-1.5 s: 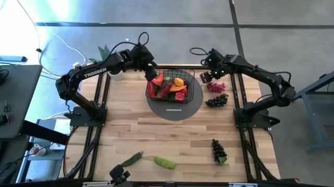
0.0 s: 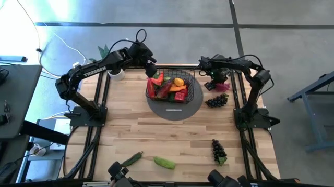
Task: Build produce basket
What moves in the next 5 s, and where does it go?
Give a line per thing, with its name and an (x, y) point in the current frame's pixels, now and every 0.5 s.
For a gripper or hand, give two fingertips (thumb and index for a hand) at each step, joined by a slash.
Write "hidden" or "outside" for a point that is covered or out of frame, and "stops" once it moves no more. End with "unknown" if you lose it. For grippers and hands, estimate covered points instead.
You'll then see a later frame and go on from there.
red grape bunch: (218, 86) (216, 81) (214, 75) (207, 72) (195, 73) (187, 75) (182, 77) stops
human hand on the left: (115, 184)/(112, 180) outside outside outside (107, 186)/(104, 182) (107, 186)/(104, 182) (107, 186)/(104, 182) (107, 186)/(104, 182) outside outside outside
robot's left gripper: (150, 59)/(154, 64) (150, 59)/(154, 65) (148, 62)/(152, 67) (144, 66)/(147, 72) (142, 64)/(146, 70) (143, 64)/(147, 70) (143, 65)/(147, 70) (143, 65)/(147, 70) (145, 67)/(148, 73) (142, 79)/(144, 86) (136, 99)/(138, 106)
robot's right gripper: (217, 88)/(222, 85) (220, 85)/(220, 85) (218, 80)/(218, 80) (210, 67)/(210, 67) (197, 72)/(197, 72) (184, 76)/(184, 76) (183, 78)/(183, 78) (184, 78)/(187, 77) (189, 75)/(194, 75) (189, 87)/(193, 87) (190, 90)/(194, 89)

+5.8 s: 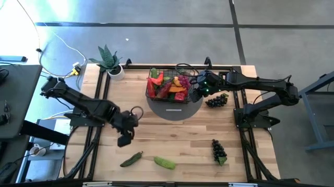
dark green cucumber: (131, 159) (131, 159) (131, 159) (132, 160) (133, 160) (136, 156) (144, 142) (153, 118) (159, 91) (160, 89) (161, 87)
robot's left gripper: (133, 132)/(133, 139) (129, 143)/(131, 149) (129, 148)/(131, 154) (132, 154)/(134, 161) (133, 156)/(135, 162) (135, 155)/(137, 158) (146, 142)/(147, 145) (156, 115)/(158, 117) (160, 92)/(162, 94) (158, 83)/(160, 85) (161, 83)/(163, 85)
robot's right gripper: (190, 95)/(193, 93) (190, 96)/(194, 93) (191, 96)/(194, 94) (191, 96)/(195, 93) (192, 96)/(195, 94) (192, 97)/(195, 95) (191, 103)/(194, 100) (191, 107)/(194, 104) (191, 105)/(194, 102) (191, 101)/(195, 99) (191, 99)/(195, 97)

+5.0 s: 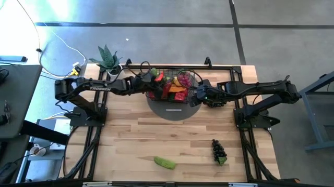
robot's left gripper: (161, 83)/(163, 85) (161, 82)/(165, 86) (162, 73)/(166, 78) (153, 64)/(157, 71) (142, 66)/(146, 71) (144, 78)/(147, 83) (146, 81)/(149, 87) (147, 84)/(150, 90) (148, 87)/(151, 93) (149, 90)/(152, 96) (149, 90)/(152, 96)
robot's right gripper: (191, 99)/(195, 97) (191, 99)/(195, 98) (191, 99)/(195, 98) (191, 99)/(195, 98) (191, 100)/(196, 99) (198, 118)/(202, 117) (210, 133)/(214, 131) (217, 141)/(222, 138) (220, 148)/(228, 142) (215, 152)/(224, 148) (215, 152)/(224, 149)

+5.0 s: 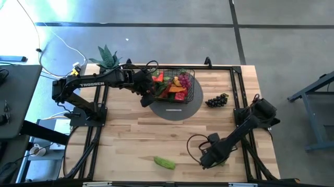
black grape bunch with large leaf: (219, 153) (218, 157) (202, 149) (187, 129) (180, 107) (182, 91) (182, 89) (181, 88) (177, 87) stops
robot's left gripper: (149, 90)/(152, 96) (150, 90)/(152, 96) (150, 89)/(151, 96) (149, 85)/(150, 92) (149, 85)/(150, 92) (149, 85)/(150, 92) (149, 85)/(151, 92) (149, 85)/(151, 92) (149, 85)/(150, 92) (152, 99)/(152, 106) (154, 115)/(152, 123)
robot's right gripper: (215, 152)/(224, 149) (214, 155)/(218, 153) (197, 147)/(198, 146) (181, 127)/(182, 126) (172, 104)/(173, 104) (174, 89)/(175, 88) (177, 83)/(178, 82) (178, 84)/(180, 82) (177, 80)/(182, 77) (178, 81)/(183, 78) (180, 82)/(186, 79)

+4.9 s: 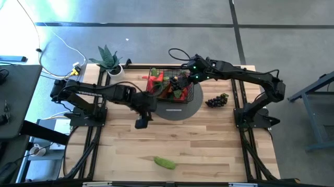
light green gourd: (165, 163) (165, 163) (165, 163) (165, 163) (165, 163) (165, 163) (166, 159) (168, 156) (172, 129) (171, 93) (169, 71)
robot's left gripper: (154, 112)/(153, 119) (153, 123)/(151, 133) (163, 135)/(159, 146) (163, 148)/(158, 158) (163, 156)/(159, 165) (163, 158)/(159, 168) (165, 154)/(162, 162) (165, 152)/(163, 156) (168, 126)/(167, 131) (166, 90)/(166, 95) (163, 67)/(164, 71)
robot's right gripper: (180, 82)/(185, 80) (187, 86)/(192, 83) (191, 93)/(196, 88) (191, 91)/(197, 87) (192, 91)/(197, 87) (192, 91)/(198, 86) (192, 91)/(198, 86) (193, 91)/(198, 87) (193, 90)/(199, 85) (193, 87)/(199, 83) (194, 83)/(201, 80)

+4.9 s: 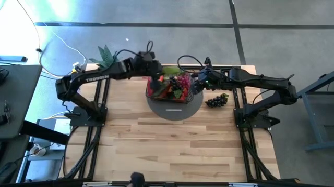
black grape bunch with small leaf: (217, 101) (217, 101) (217, 101) (217, 101) (217, 101) (217, 101) (217, 101) (217, 101) (218, 101) (217, 102) (211, 98)
human hand on the left: outside (131, 181)/(133, 173) (134, 175)/(132, 169) (134, 174)/(131, 169) (133, 178)/(129, 171) (131, 180)/(126, 174) (129, 183)/(124, 179) (125, 185)/(122, 181) (122, 186)/(120, 184) stops
robot's left gripper: (164, 69)/(165, 74) (163, 69)/(163, 73) (163, 67)/(163, 73) (162, 65)/(162, 73) (161, 61)/(162, 69) (160, 61)/(162, 69) (159, 60)/(162, 68) (158, 61)/(161, 69) stops
robot's right gripper: (194, 84)/(200, 81) (195, 81)/(202, 78) (195, 81)/(202, 79) (202, 85)/(210, 85) (210, 97)/(217, 95) (215, 104)/(221, 99) (215, 107)/(216, 98) (215, 108)/(217, 100) (215, 105)/(216, 104) (213, 106)/(213, 105) (206, 100)/(207, 100)

